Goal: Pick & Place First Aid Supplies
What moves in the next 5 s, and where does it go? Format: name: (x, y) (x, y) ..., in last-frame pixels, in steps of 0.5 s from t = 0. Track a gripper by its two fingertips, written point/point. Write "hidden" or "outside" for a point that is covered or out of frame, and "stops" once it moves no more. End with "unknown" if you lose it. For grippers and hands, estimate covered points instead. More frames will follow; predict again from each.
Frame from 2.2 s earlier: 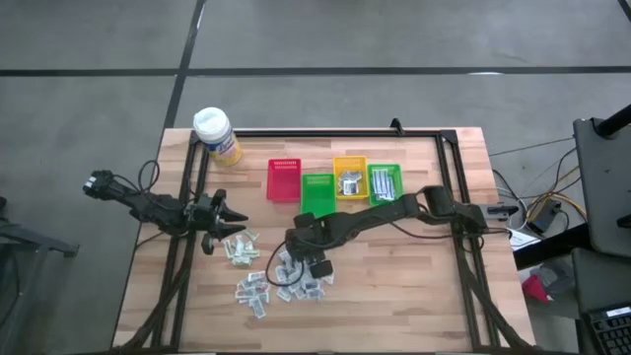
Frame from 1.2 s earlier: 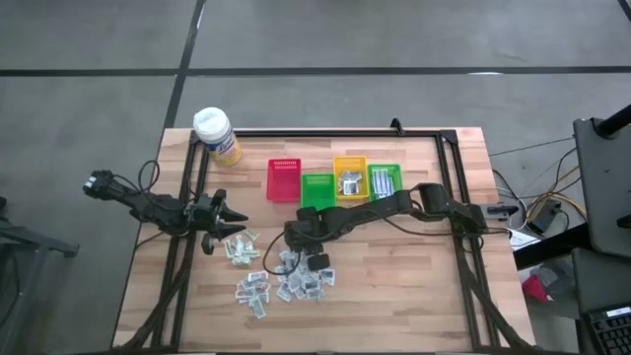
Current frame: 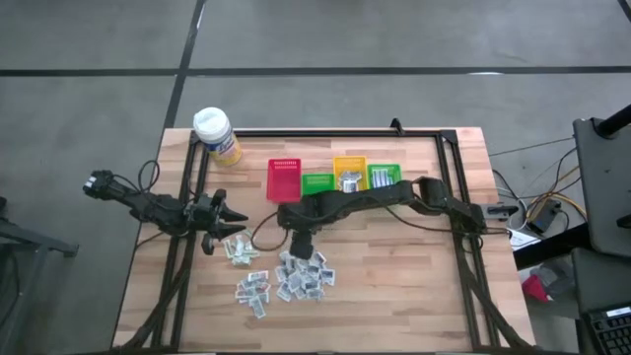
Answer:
robot's right gripper: (296, 238)/(297, 230) (296, 240)/(301, 233) (299, 244)/(303, 237) (298, 243)/(302, 237) (302, 249)/(306, 243) (299, 243)/(305, 239) (301, 249)/(306, 245) (301, 256)/(306, 253) (303, 255)/(306, 252) (307, 252)/(310, 249) (310, 252)/(313, 250)

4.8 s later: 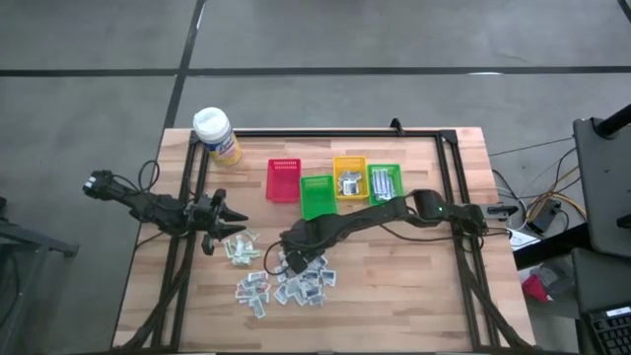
robot's left gripper: (248, 219)/(246, 228) (248, 219)/(246, 228) (248, 219)/(246, 228) (248, 219)/(246, 228) (248, 219)/(246, 228) (248, 219)/(246, 227) (248, 216)/(247, 224) (247, 214)/(247, 222) (247, 209)/(247, 217) (247, 207)/(247, 214) (246, 203)/(247, 210)
robot's right gripper: (308, 252)/(311, 249) (313, 252)/(315, 251) (309, 249)/(309, 249) (289, 235)/(289, 235) (292, 209)/(292, 209) (314, 187)/(314, 187) (333, 167)/(333, 167) (338, 152)/(338, 152) (338, 159)/(338, 159) (339, 162)/(339, 162) (348, 162)/(348, 162)

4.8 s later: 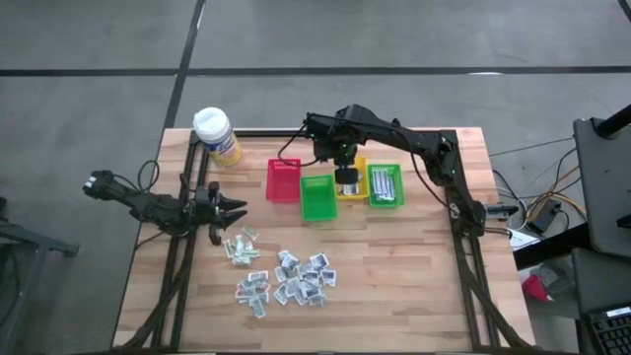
robot's right gripper: (341, 161)/(341, 161) (356, 165)/(356, 165) (358, 171)/(358, 171) (352, 172)/(352, 172) (348, 172)/(348, 172) (346, 173)/(346, 173) (348, 174)/(348, 174) (347, 176)/(347, 175) (347, 170)/(346, 165) (341, 208)/(339, 205) (331, 246)/(328, 242)

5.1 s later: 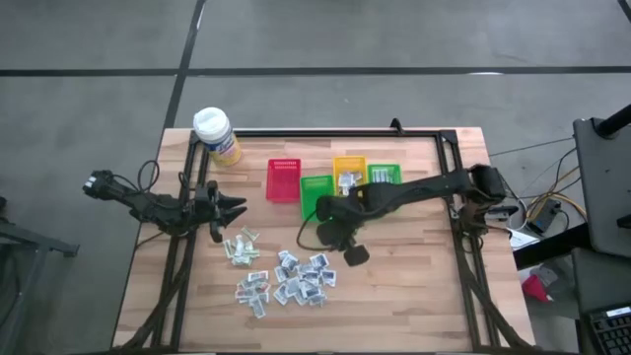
robot's left gripper: (245, 201)/(247, 208) (247, 212)/(248, 219) (248, 216)/(247, 224) stops
robot's right gripper: (329, 251)/(327, 246) (316, 259)/(313, 253) (314, 262)/(311, 256) (320, 260)/(318, 253) (321, 254)/(320, 252) (322, 250)/(322, 250) (328, 250)/(328, 250) (338, 256)/(338, 256) (337, 233)/(337, 233) (336, 199)/(336, 199) (349, 176)/(349, 176)

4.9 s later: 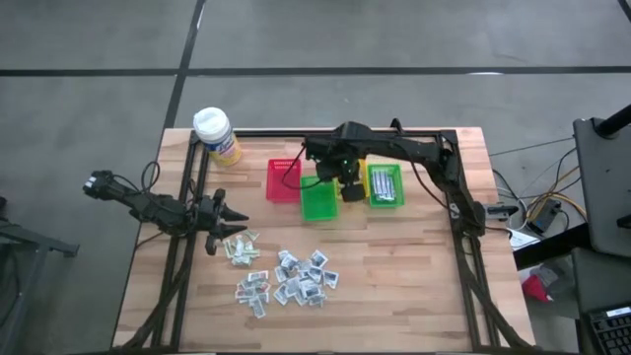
robot's right gripper: (346, 179)/(346, 179) (352, 171)/(352, 171) (350, 177)/(350, 177) (349, 177)/(349, 177) (349, 178)/(348, 172) (344, 179)/(343, 171) (337, 201)/(335, 194) (332, 224)/(333, 217) (314, 241)/(317, 234) (310, 247)/(313, 242) (317, 256)/(320, 251)

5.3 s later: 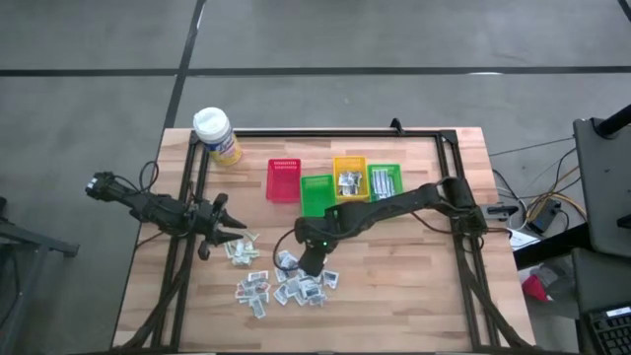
robot's right gripper: (309, 258)/(312, 253) (310, 263)/(313, 257) (309, 263)/(313, 257) (318, 263)/(321, 257) (322, 260)/(325, 254) (322, 258)/(324, 253) (312, 258)/(313, 253) (315, 260)/(316, 255) (321, 261)/(323, 256) (342, 252)/(343, 247) (352, 240)/(353, 235)

